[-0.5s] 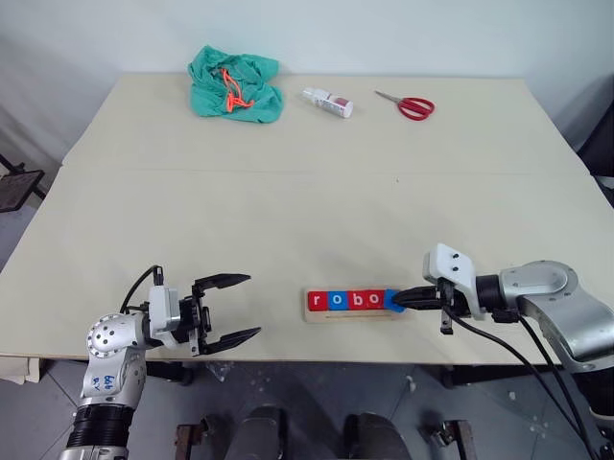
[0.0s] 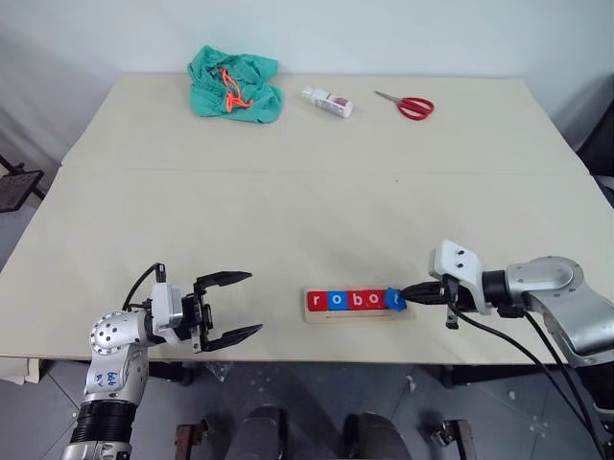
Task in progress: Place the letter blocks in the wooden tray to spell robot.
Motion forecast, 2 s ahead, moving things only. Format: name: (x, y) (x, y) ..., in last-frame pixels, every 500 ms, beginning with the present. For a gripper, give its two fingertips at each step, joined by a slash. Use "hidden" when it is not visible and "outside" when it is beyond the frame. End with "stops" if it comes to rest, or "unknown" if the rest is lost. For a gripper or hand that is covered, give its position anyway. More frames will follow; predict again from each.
left gripper: (252, 274)/(263, 325) (253, 274)/(264, 325) (254, 275)/(265, 326) (248, 272)/(262, 320) (237, 263)/(253, 308)
right gripper: (399, 292)/(399, 296) (396, 303)/(396, 307) (396, 310)/(396, 314) (411, 300)/(410, 307) (437, 282)/(433, 298)

